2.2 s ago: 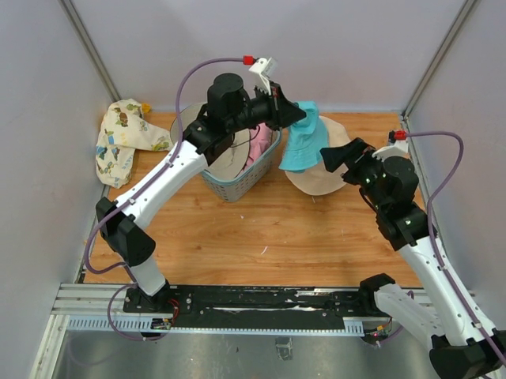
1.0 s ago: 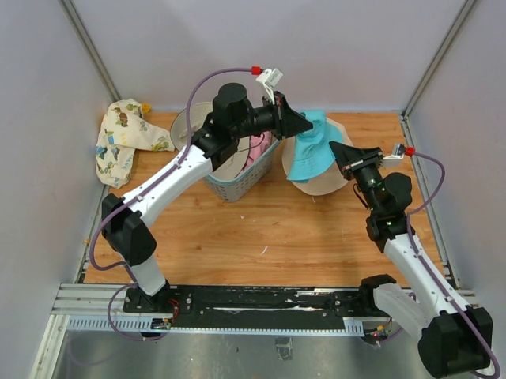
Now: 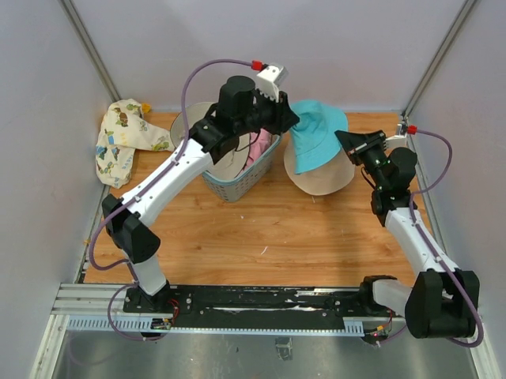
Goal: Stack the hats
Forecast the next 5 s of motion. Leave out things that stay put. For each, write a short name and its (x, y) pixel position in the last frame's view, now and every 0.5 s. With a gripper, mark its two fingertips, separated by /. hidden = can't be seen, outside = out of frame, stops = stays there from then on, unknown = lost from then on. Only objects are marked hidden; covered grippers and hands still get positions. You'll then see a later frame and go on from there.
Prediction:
teal bucket hat: (318, 136) (322, 140) (327, 144) (330, 147) (331, 150) (331, 151) (329, 152) (327, 152) (328, 146) stops
robot's left gripper: (295, 116)/(299, 118) (290, 119)/(308, 127) (272, 120)/(295, 127) (270, 149)/(290, 151) (285, 151)/(302, 149) (286, 153)/(302, 150) (291, 152)/(302, 148) (295, 153)/(295, 153) (292, 145)/(292, 145) (289, 146)/(289, 146) (289, 149)/(289, 149)
robot's right gripper: (337, 132)/(338, 132) (347, 135)/(347, 136) (355, 137)/(355, 138) (363, 144)/(363, 144) (363, 151)/(363, 151) (362, 150)/(362, 150) (359, 150)/(359, 151) (359, 148)/(359, 148) (361, 142)/(361, 143) (363, 134)/(363, 135) (363, 135)/(363, 135)

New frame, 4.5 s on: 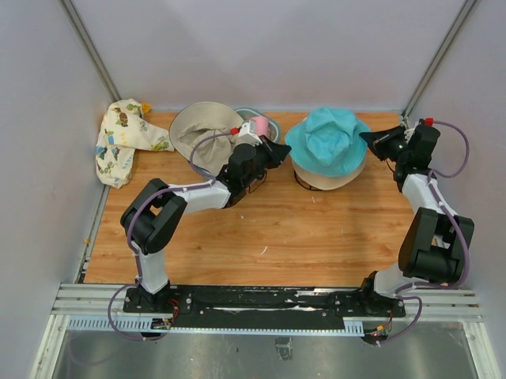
robot's left gripper: (289, 146)/(289, 146) (289, 149)/(289, 149) (291, 155)/(291, 155) (292, 159)/(292, 159) (292, 160)/(292, 160) (293, 161)/(293, 161) (293, 161)/(293, 161) (292, 161)/(292, 161) (292, 158)/(292, 158) (293, 153)/(293, 153) (294, 152)/(294, 152)
robot's right gripper: (363, 134)/(363, 135) (363, 134)/(363, 135) (360, 139)/(361, 142) (360, 142)/(361, 143) (358, 135)/(361, 145) (355, 138)/(356, 144) (354, 143)/(354, 143) (353, 144)/(355, 150) (359, 128)/(363, 141) (354, 130)/(358, 142) (350, 134)/(351, 142)

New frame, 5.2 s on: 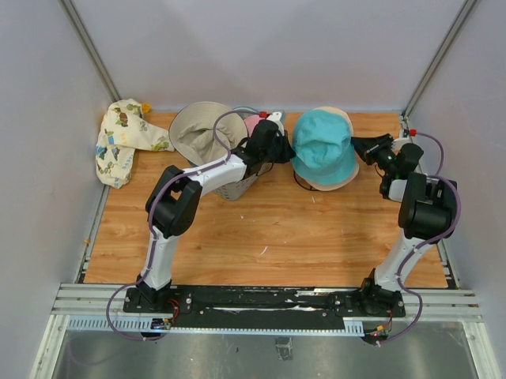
robot's left gripper: (294, 153)/(294, 153) (293, 153)/(293, 153) (293, 153)/(293, 153) (296, 153)/(296, 153) (299, 159)/(299, 159) (302, 165)/(302, 165) (286, 185)/(296, 186) (281, 168)/(293, 169) (269, 125)/(282, 123) (291, 119)/(303, 118) (292, 119)/(304, 118)
robot's right gripper: (350, 138)/(350, 140) (351, 146)/(351, 146) (355, 151)/(355, 151) (355, 151)/(355, 151) (352, 144)/(352, 144) (346, 133)/(346, 133) (343, 131)/(350, 139) (360, 134)/(368, 146) (363, 152)/(371, 165) (359, 166)/(366, 179) (356, 170)/(362, 183)

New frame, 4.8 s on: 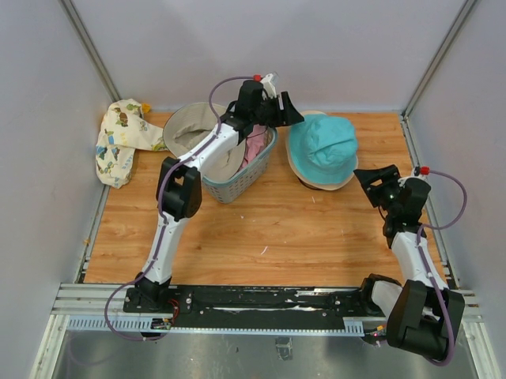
black hat with beige lining: (205, 141) (205, 141) (205, 141) (205, 141) (205, 141) (205, 141) (205, 141) (202, 146) (196, 156) (195, 160) (197, 160)
light blue plastic basket: (232, 159) (232, 159) (232, 159) (232, 159) (232, 159) (232, 159) (232, 159) (229, 161) (224, 167) stops
pink hat: (240, 152) (240, 152) (240, 152) (240, 152) (240, 152) (240, 152) (240, 152) (237, 155) (232, 160) (228, 163) (228, 163)
robot's left gripper: (291, 120)/(303, 119) (294, 120)/(306, 119) (296, 125)/(299, 125) (296, 125)/(296, 125) (295, 126)/(295, 126) (294, 127)/(294, 127) (294, 128)/(294, 128) (291, 131)/(296, 133) (277, 133)/(292, 138) (268, 117)/(288, 120) (195, 101)/(225, 99)
robot's right gripper: (356, 171)/(363, 184) (356, 169)/(362, 182) (348, 171)/(354, 183) (348, 172)/(354, 186) (346, 168)/(351, 181) (345, 165)/(346, 174) (345, 164)/(346, 173) (345, 166)/(347, 176) (351, 165)/(356, 176) (356, 166)/(363, 177) (358, 158)/(368, 168)

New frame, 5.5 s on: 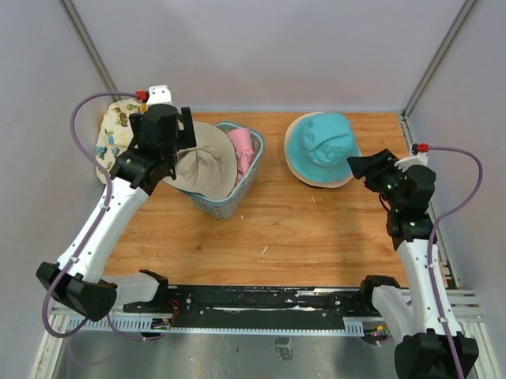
black hat with beige lining: (198, 160) (198, 160) (200, 160) (207, 158) (213, 155) (217, 150) (222, 145) (221, 135) (242, 93) (265, 92) (287, 109)
robot's left gripper: (152, 134)/(184, 129) (138, 160)/(168, 154) (165, 160)/(165, 160) (176, 138)/(176, 138) (219, 148)/(219, 148) (235, 155)/(235, 155) (238, 158)/(238, 158) (222, 156)/(229, 158) (215, 147)/(230, 148) (239, 139)/(254, 141) (249, 134)/(264, 136)
robot's right gripper: (350, 158)/(361, 166) (341, 160)/(353, 168) (328, 164)/(342, 169) (295, 163)/(311, 160) (255, 159)/(266, 162) (234, 139)/(245, 145) (226, 140)/(239, 145) (228, 125)/(229, 125) (243, 64)/(243, 64) (299, 79)/(299, 80) (316, 99)/(316, 99)

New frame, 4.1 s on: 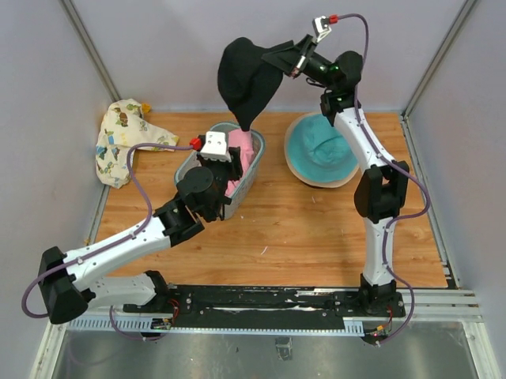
black hat with beige lining: (249, 80) (271, 96) (292, 113) (313, 130) (322, 138) (325, 143) (325, 144) (324, 143) stops
robot's left gripper: (223, 144)/(239, 145) (241, 136)/(256, 138) (252, 134)/(267, 136) (264, 129)/(278, 131) (272, 123)/(287, 125) (275, 121)/(291, 123) (282, 117)/(298, 121) (284, 116)/(301, 119) (280, 116)/(298, 119) (270, 123)/(287, 122) (283, 116)/(295, 114)
robot's right gripper: (264, 56)/(264, 57) (308, 83)/(307, 83) (319, 107)/(319, 107) (331, 119)/(331, 119) (342, 128)/(341, 129) (352, 130)/(350, 134) (356, 132)/(355, 134) (357, 133)/(357, 133) (357, 142)/(357, 143) stops

